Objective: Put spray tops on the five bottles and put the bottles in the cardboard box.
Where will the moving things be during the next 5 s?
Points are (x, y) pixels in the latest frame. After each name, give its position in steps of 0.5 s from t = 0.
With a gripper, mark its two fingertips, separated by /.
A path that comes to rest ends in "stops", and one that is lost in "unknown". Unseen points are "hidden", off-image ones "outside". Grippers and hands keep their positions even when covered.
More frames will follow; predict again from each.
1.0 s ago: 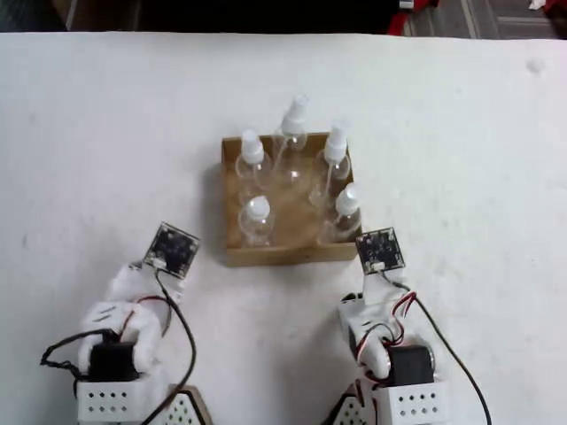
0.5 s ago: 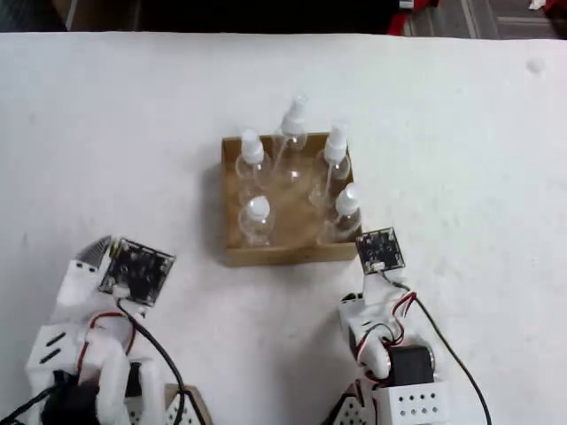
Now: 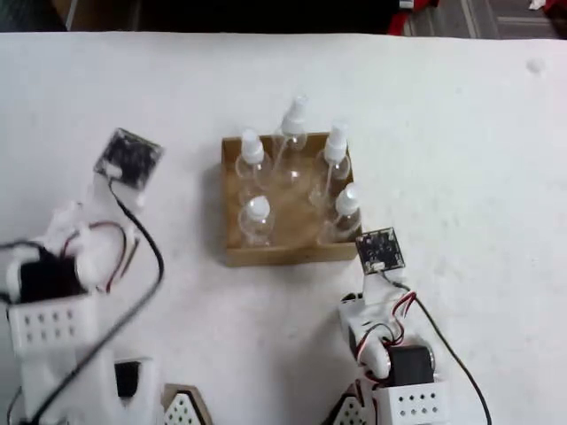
left gripper: (113, 220)/(123, 223) (109, 225)/(120, 228) (109, 228)/(120, 230) (110, 231)/(120, 232) (125, 232)/(135, 233) (134, 234)/(144, 236) stops

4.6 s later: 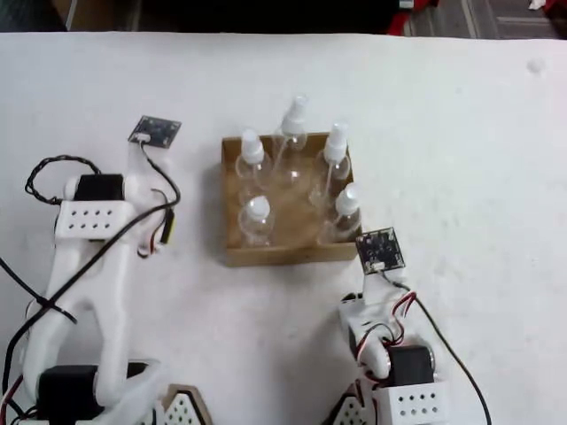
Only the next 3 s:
left gripper: (139, 237)/(149, 239) (135, 233)/(146, 235) (132, 229)/(142, 231) (142, 253)/(152, 255) (149, 269)/(158, 272) (148, 282)/(158, 285) (148, 294)/(158, 297)

